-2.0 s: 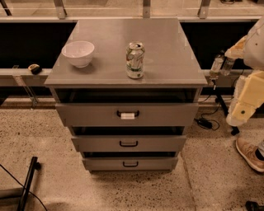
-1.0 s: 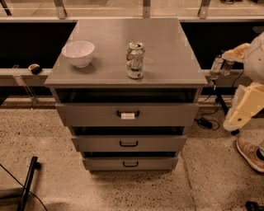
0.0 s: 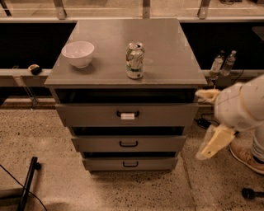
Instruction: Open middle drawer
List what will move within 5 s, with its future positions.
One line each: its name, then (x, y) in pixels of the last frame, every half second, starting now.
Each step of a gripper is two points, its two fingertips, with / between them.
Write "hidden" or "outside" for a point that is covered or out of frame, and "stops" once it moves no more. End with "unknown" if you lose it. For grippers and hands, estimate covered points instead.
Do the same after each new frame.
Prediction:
white gripper with yellow fingers: (196, 94)/(199, 157) (181, 107)/(189, 168) (169, 116)/(178, 174) (159, 127)/(167, 180) (156, 132)/(163, 182) (154, 133)/(161, 181) (150, 135)/(158, 180) (153, 132)/(160, 175) (156, 130)/(163, 169) (155, 130)/(161, 167) (155, 133)/(160, 167)

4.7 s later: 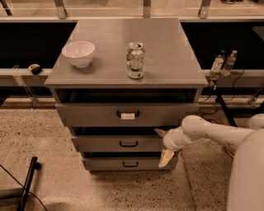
gray drawer with black handle: (129, 140) (129, 142) (129, 143) (129, 145) (129, 147) stops
white gripper with yellow fingers: (155, 130)/(160, 166) (155, 134)/(160, 167) (154, 138)/(159, 169) (153, 144)/(158, 172) (151, 152)/(158, 181) (150, 157)/(158, 188) (149, 149)/(159, 187) (148, 138)/(158, 182) (146, 133)/(154, 172) (146, 140)/(153, 174) (146, 147)/(152, 175)

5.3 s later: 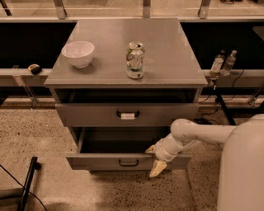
gray drawer with black handle: (129, 150) (129, 151) (129, 152) (129, 152) (129, 152) (129, 152) (129, 152) (129, 152) (129, 153) (129, 157) (129, 160)
white gripper with yellow fingers: (146, 152)/(151, 176) (147, 158)/(154, 183) (148, 167)/(155, 193) (150, 162)/(158, 193) (152, 145)/(163, 190) (150, 143)/(159, 183) (146, 145)/(154, 181) (145, 155)/(152, 185) (146, 158)/(154, 192) (148, 167)/(157, 200) (151, 169)/(160, 203)

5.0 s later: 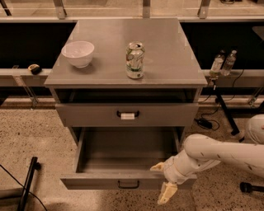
gray drawer with black handle: (129, 160) (129, 160) (129, 160) (129, 160) (129, 160) (129, 160) (129, 160) (129, 161) (128, 165) (128, 168) (128, 170)
white gripper with yellow fingers: (151, 169)/(160, 203) (151, 161)/(159, 194) (151, 154)/(156, 176) (149, 157)/(150, 161) (146, 157)/(147, 160) (147, 160)/(147, 162) (147, 164)/(148, 166) (148, 171)/(149, 174) (149, 178)/(151, 181) (149, 181)/(150, 185) (149, 188)/(151, 191)

